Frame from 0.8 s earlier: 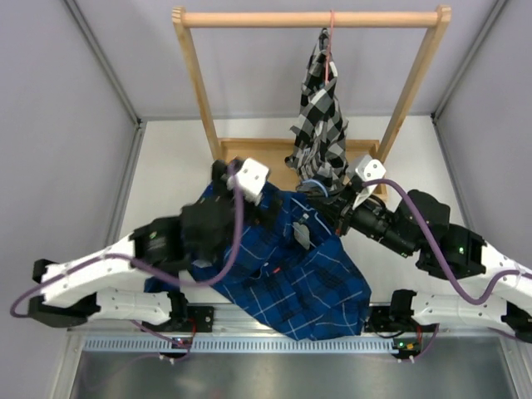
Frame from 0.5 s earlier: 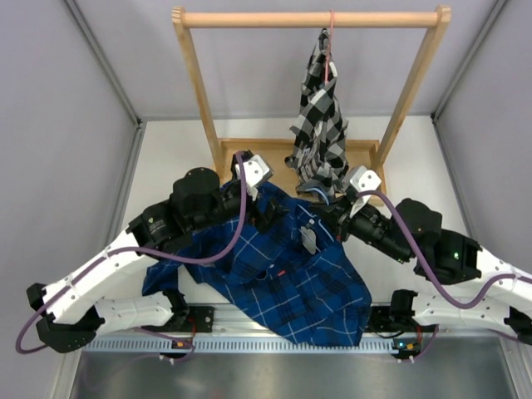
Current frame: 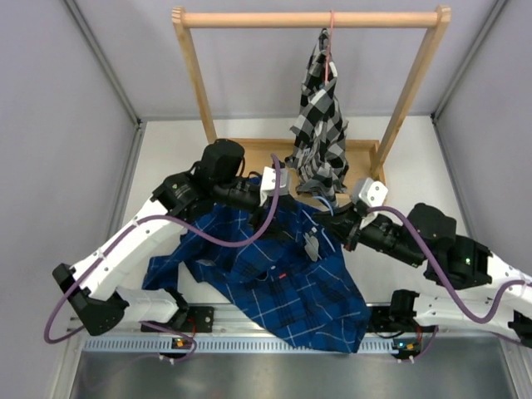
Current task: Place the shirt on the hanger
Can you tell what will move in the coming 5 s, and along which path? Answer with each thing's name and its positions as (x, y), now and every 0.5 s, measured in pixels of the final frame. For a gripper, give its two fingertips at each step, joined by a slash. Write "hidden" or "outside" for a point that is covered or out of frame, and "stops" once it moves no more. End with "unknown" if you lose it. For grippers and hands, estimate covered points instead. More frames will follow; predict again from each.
light blue hanger: (313, 224) (313, 231) (313, 241) (314, 248) (314, 243) (311, 231) (308, 233) (306, 234) (306, 233) (305, 233) (315, 229)
robot's left gripper: (296, 211)/(293, 238) (294, 216)/(289, 246) (290, 194)/(288, 230) (302, 218)/(294, 245) (297, 239)/(297, 240) (287, 225)/(287, 226) (284, 231)/(283, 232) (283, 233)/(283, 234) (280, 234)/(279, 234) (280, 232)/(280, 234) (266, 188)/(271, 229)
robot's right gripper: (312, 215)/(313, 214) (313, 226)/(313, 225) (312, 236)/(312, 235) (315, 242)/(315, 241) (314, 234)/(314, 233) (334, 234)/(350, 200) (332, 274)/(336, 246) (322, 266)/(323, 256) (340, 269)/(343, 250) (324, 269)/(324, 268) (337, 262)/(337, 261)

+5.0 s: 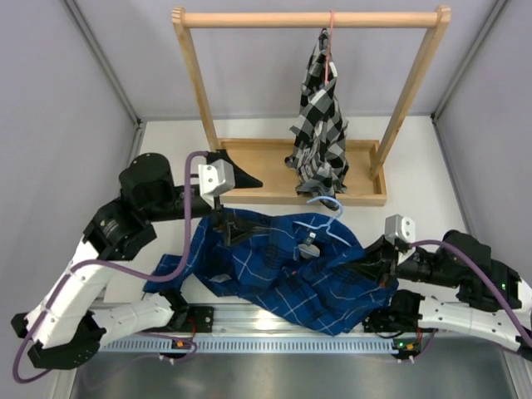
blue plaid shirt: (281, 269) (272, 213) (286, 146) (284, 219) (255, 164) (255, 178) stops
light blue hanger: (316, 229) (299, 150) (320, 74) (260, 141) (258, 65) (248, 59) (249, 63) stops
robot's left gripper: (262, 185)/(269, 226) (169, 171)/(204, 188) (165, 194)/(199, 206) (160, 193)/(194, 201) (166, 207)/(197, 209) (162, 211)/(193, 212) (153, 209)/(184, 204) (144, 210)/(175, 200) (142, 211)/(173, 201) (147, 211)/(179, 203) (152, 215)/(183, 209)
robot's right gripper: (337, 261)/(337, 260) (319, 202)/(319, 201) (323, 134)/(324, 134) (260, 179)/(261, 179) (247, 98)/(248, 98) (243, 95)/(244, 95) (240, 103)/(241, 103) (247, 122)/(285, 113) (353, 159)/(394, 153) (381, 183)/(421, 185) (384, 192)/(423, 194)

